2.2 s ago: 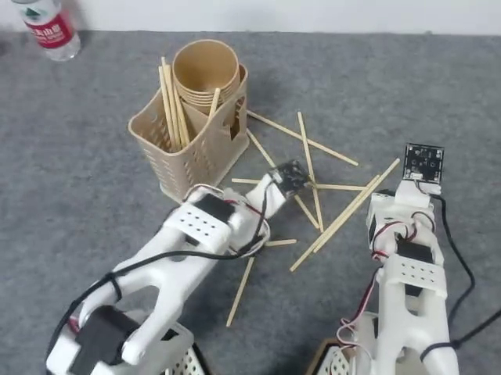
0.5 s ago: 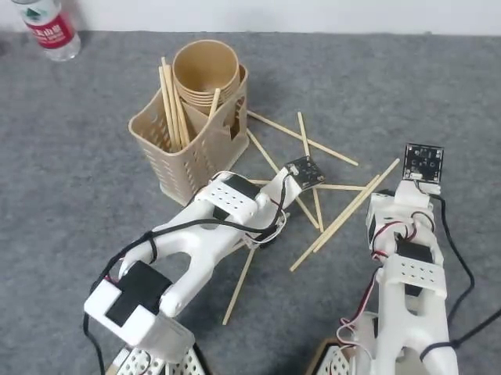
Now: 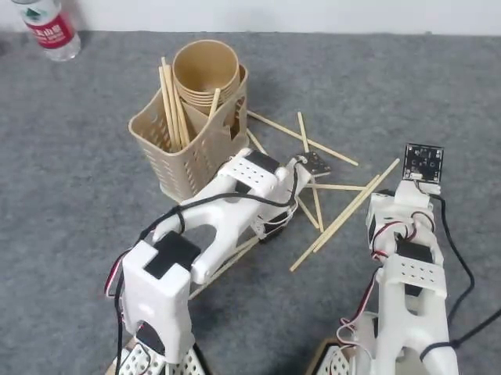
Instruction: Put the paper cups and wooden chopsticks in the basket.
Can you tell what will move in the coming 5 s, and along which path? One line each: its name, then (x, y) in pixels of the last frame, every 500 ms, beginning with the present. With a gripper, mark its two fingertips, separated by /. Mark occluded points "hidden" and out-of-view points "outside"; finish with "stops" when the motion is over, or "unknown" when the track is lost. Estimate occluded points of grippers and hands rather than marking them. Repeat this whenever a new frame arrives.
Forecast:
wooden chopstick: (240, 255) (243, 230) (222, 137) (179, 91) (156, 74) (165, 99) (172, 120) stops
wooden chopstick: (311, 172) (311, 172) (311, 172) (311, 172) (311, 172) (311, 172) (311, 172) (311, 172) (311, 171) (310, 167) (308, 151)
wooden chopstick: (299, 184) (299, 184) (299, 184) (299, 184) (299, 184) (299, 184) (299, 184) (299, 184) (299, 182) (299, 172) (306, 154)
wooden chopstick: (335, 223) (335, 223) (335, 223) (335, 223) (335, 223) (335, 223) (335, 223) (335, 223) (335, 223) (337, 221) (349, 214)
left gripper: (255, 237)/(261, 241) (257, 218)/(262, 222) (222, 117)/(229, 120) (168, 57)/(178, 56) (129, 49)/(144, 46) (113, 121)/(137, 114) (101, 182)/(133, 173) (107, 199)/(135, 189) (116, 202)/(143, 193) stops
right gripper: (385, 205)/(393, 202) (385, 205)/(393, 202) (385, 205)/(393, 202) (385, 205)/(393, 202) (380, 204)/(390, 200) (369, 201)/(382, 198) (353, 196)/(370, 191) (319, 183)/(341, 168) (307, 182)/(326, 166) (309, 176)/(317, 168) (314, 160)/(320, 154)

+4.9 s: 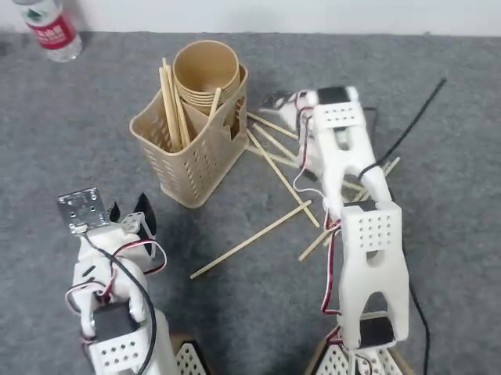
wooden chopstick: (306, 165) (314, 96) (225, 60) (143, 52) (137, 57) (148, 78) (155, 109) (162, 130) (167, 143) stops
wooden chopstick: (304, 168) (313, 100) (225, 64) (141, 55) (136, 59) (147, 80) (153, 112) (160, 133) (164, 145) stops
wooden chopstick: (344, 212) (368, 224) (378, 229) (378, 229) (378, 229) (378, 229) (378, 229) (378, 229) (378, 230) (378, 232) (378, 234)
right gripper: (312, 172)/(317, 166) (324, 111)/(330, 106) (228, 68)/(235, 63) (145, 62)/(153, 57) (143, 72)/(151, 67) (147, 86)/(159, 78) (189, 103)/(208, 93) (310, 114)/(328, 109) (383, 131)/(400, 130) (384, 155)/(398, 155) (386, 179)/(396, 180)

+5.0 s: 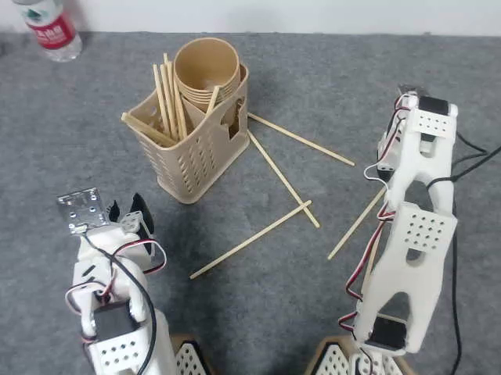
wooden chopstick: (367, 209) (385, 158) (400, 117) hidden (185, 69) (193, 119) (196, 138) stops
wooden chopstick: (378, 234) (393, 174) (405, 125) hidden (188, 67) (196, 115) (200, 134) stops
right gripper: (386, 179)/(396, 180) (394, 116)/(403, 117) (365, 63)/(373, 61) (210, 39)/(219, 34) (156, 10)/(169, 4) (182, 36)/(200, 30) (235, 87)/(252, 80) (233, 98)/(247, 91) (228, 99)/(241, 92) (223, 101)/(236, 93) (218, 102)/(231, 95)

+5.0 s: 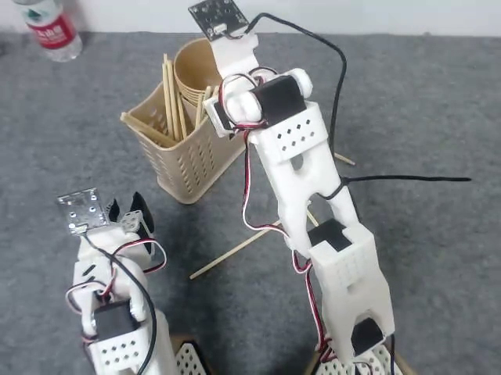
right gripper: (218, 102)/(231, 95) (214, 98)/(225, 92) (213, 100)/(224, 93) (217, 91)/(229, 85) (223, 80)/(236, 73) (313, 92)/(327, 88) (398, 106)/(413, 105) (442, 128)/(457, 129) (379, 141)/(395, 135) (317, 155)/(333, 141) (327, 159)/(340, 147)

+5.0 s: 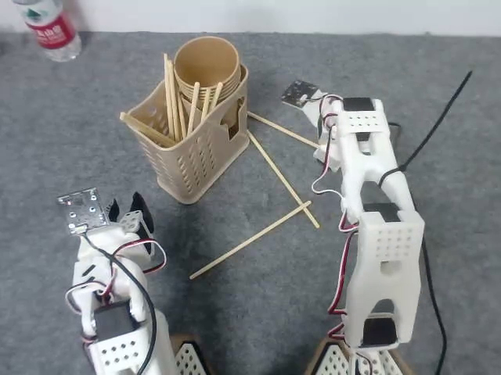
wooden chopstick: (301, 138) (301, 138) (337, 76) (295, 87) (250, 86) (192, 44) (157, 45) (136, 55) (135, 87) (160, 142) (160, 142)
right gripper: (327, 159)/(340, 147) (331, 156)/(336, 152) (373, 102)/(378, 98) (349, 99)/(351, 94) (304, 91)/(307, 85) (196, 71)/(207, 65) (167, 90)/(177, 85) (158, 103)/(168, 99) (150, 99)/(165, 88) (170, 102)/(197, 78) (233, 161)/(252, 139)

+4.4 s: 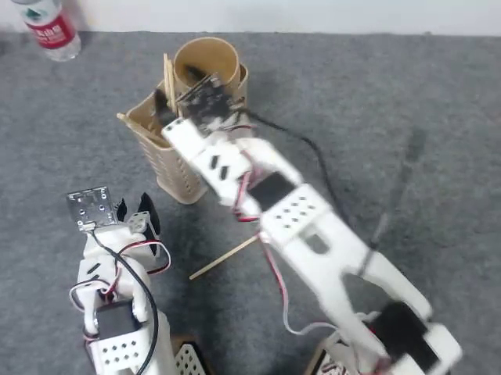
wooden chopstick: (250, 240) (250, 240) (250, 240) (253, 234) (257, 228) (281, 198) (305, 165) (300, 166) (292, 175) (289, 176) (296, 165)
wooden chopstick: hidden hidden (283, 178) (283, 178) (283, 178) (283, 178) (283, 178) (283, 178) (283, 178) (286, 178) (294, 168)
right gripper: (157, 90)/(186, 66) (220, 150)/(241, 127) (283, 209)/(296, 187) (296, 223)/(304, 207) (297, 225)/(300, 216) (322, 207)/(325, 201) (343, 184)/(346, 178) (316, 181)/(324, 173) (295, 188)/(308, 176) (291, 190)/(301, 181) (303, 177)/(308, 172)

